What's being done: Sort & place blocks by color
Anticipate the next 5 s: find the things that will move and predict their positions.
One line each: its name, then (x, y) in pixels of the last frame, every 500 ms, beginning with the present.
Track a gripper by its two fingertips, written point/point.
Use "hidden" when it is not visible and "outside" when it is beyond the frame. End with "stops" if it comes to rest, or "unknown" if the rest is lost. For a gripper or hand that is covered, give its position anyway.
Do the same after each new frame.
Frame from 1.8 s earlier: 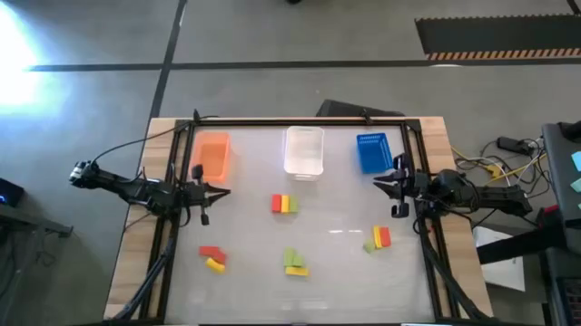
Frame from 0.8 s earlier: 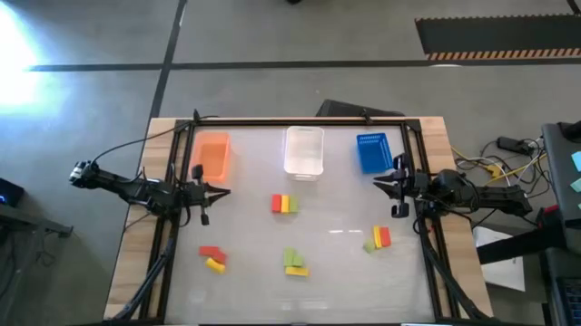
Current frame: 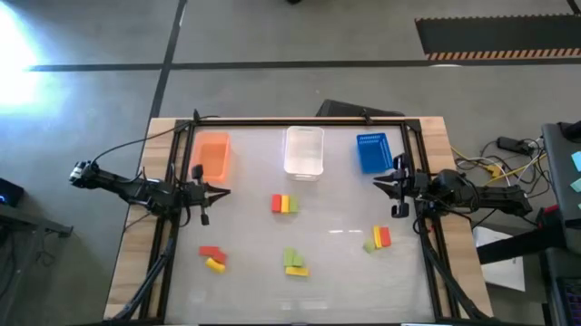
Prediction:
robot's left gripper: (230, 192)/(230, 192) (230, 192)/(230, 192) (230, 192)/(230, 192) (231, 191)/(231, 191) (231, 190)/(231, 190) (226, 179)/(226, 179) (222, 174)/(222, 175) (226, 178)/(226, 178) stops
robot's right gripper: (369, 185)/(369, 183) (369, 185)/(369, 183) (369, 185)/(369, 183) (369, 185)/(369, 183) (372, 179)/(371, 177) (374, 171)/(374, 170) (350, 169)/(350, 167) (320, 168)/(320, 166) (304, 171)/(304, 169) (289, 185)/(291, 173) (285, 209)/(287, 187)

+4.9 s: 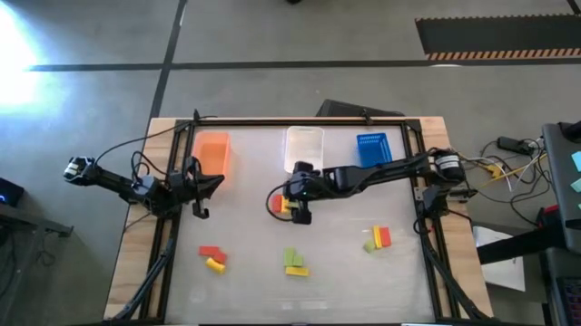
yellow rectangular block: (285, 204) (285, 204) (285, 204) (285, 204) (285, 203) (288, 195) (296, 163) (304, 149) (305, 151) (310, 153) (317, 155)
robot's left gripper: (227, 179)/(227, 179) (226, 177)/(226, 177) (225, 176)/(225, 176) (225, 176)/(225, 176) (225, 176)/(225, 176) (224, 176)/(224, 176) (224, 175)/(224, 175) (224, 174)/(224, 174) (223, 174)/(223, 174) (224, 172)/(224, 172) (248, 182)/(248, 182)
robot's right gripper: (286, 206)/(287, 185) (285, 213)/(287, 193) (284, 215)/(284, 195) (283, 211)/(284, 196) (283, 211)/(285, 196) (286, 207)/(287, 192) (296, 170)/(298, 154) (303, 158)/(305, 144) (304, 161)/(306, 146) (300, 160)/(302, 145) (304, 185)/(303, 171)

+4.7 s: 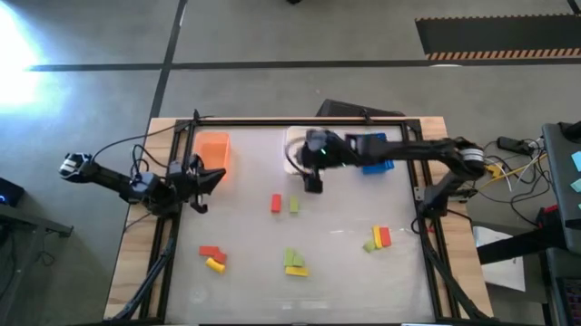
red cube: (220, 257) (220, 257) hidden (220, 257) (220, 257) (220, 257) (220, 257) hidden hidden (274, 206) (276, 207)
robot's left gripper: (230, 173)/(230, 174) (257, 198)/(257, 198) (227, 252)/(227, 252) (226, 254)/(226, 254) (216, 253)/(225, 257) (218, 253)/(227, 257) (217, 252)/(225, 256) (224, 248)/(229, 251) (266, 218)/(269, 224) (273, 203)/(274, 209) (273, 203)/(274, 208)
robot's right gripper: (294, 173)/(295, 159) (311, 183)/(311, 168) (316, 180)/(316, 164) (316, 181)/(316, 165) (316, 181)/(316, 166) (316, 181)/(316, 166) (316, 181)/(316, 166) (316, 181)/(316, 166) (309, 196)/(307, 181) (295, 218)/(293, 204) (284, 217)/(283, 203)

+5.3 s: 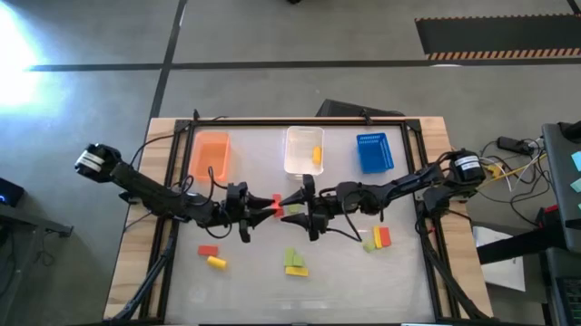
red cube: (277, 207) (277, 207) (278, 208) (278, 208) (278, 209) (279, 210) (290, 199) hidden hidden (373, 150) (373, 150)
robot's left gripper: (275, 202)/(276, 208) (275, 201)/(276, 207) (275, 203)/(276, 209) (275, 203)/(276, 209) (275, 202)/(276, 209) (275, 202)/(276, 210) (272, 198)/(274, 211) (254, 176)/(260, 190) (247, 169)/(253, 183) stops
robot's right gripper: (281, 218)/(279, 204) (280, 216)/(278, 206) (280, 216)/(278, 206) (280, 216)/(278, 206) (280, 215)/(278, 208) (281, 216)/(279, 209) (287, 206)/(286, 198) (324, 161)/(328, 155) (368, 147)/(374, 144) (371, 151)/(376, 149) (366, 149)/(375, 145)

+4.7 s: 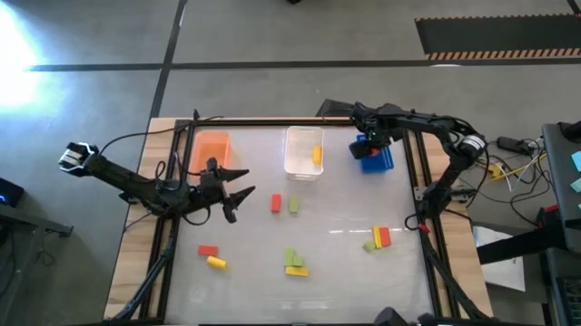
green cube: (298, 261) (298, 261) (298, 261) (298, 261) (298, 261) (298, 261) (298, 261) (298, 261) (295, 243) (291, 222) (292, 220)
robot's left gripper: (248, 171)/(254, 185) (248, 171)/(254, 185) (249, 171)/(254, 185) (249, 171)/(254, 185) (249, 171)/(254, 185) (249, 171)/(254, 185) (249, 171)/(254, 185) (249, 171)/(254, 185) (249, 171)/(254, 185) (262, 192)/(264, 209) (278, 207)/(280, 224)
robot's right gripper: (368, 152)/(375, 149) (367, 146)/(376, 142) (355, 167)/(362, 162) (328, 209)/(332, 201) (304, 251)/(303, 242) (304, 260)/(304, 248) (296, 267)/(296, 250) (296, 266)/(296, 253) (299, 258)/(299, 251) (290, 226)/(290, 219) (294, 222)/(293, 214)

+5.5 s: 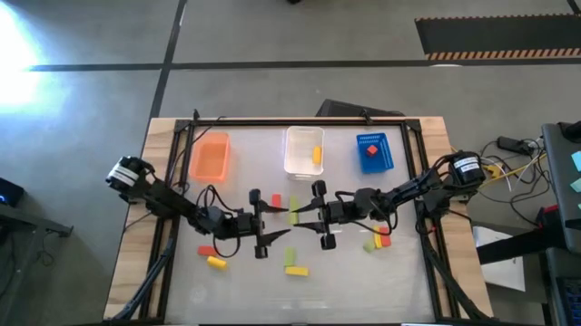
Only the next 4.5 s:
green cube: (293, 218) (293, 217) (290, 214) (265, 187) hidden hidden hidden hidden (206, 149) (206, 149)
robot's left gripper: (288, 210)/(290, 228) (290, 212)/(292, 223) (290, 209)/(292, 218) (267, 184)/(272, 190) (210, 156)/(217, 158) (204, 143)/(210, 145) (204, 143)/(215, 147) (241, 154)/(251, 161) (272, 205)/(278, 218) (279, 217)/(285, 229)
robot's right gripper: (294, 223)/(292, 215) (294, 223)/(292, 215) (294, 227)/(291, 210) (300, 205)/(302, 189) (307, 197)/(310, 182) (306, 197)/(309, 182) (306, 197)/(309, 182) (306, 197)/(310, 183) stops

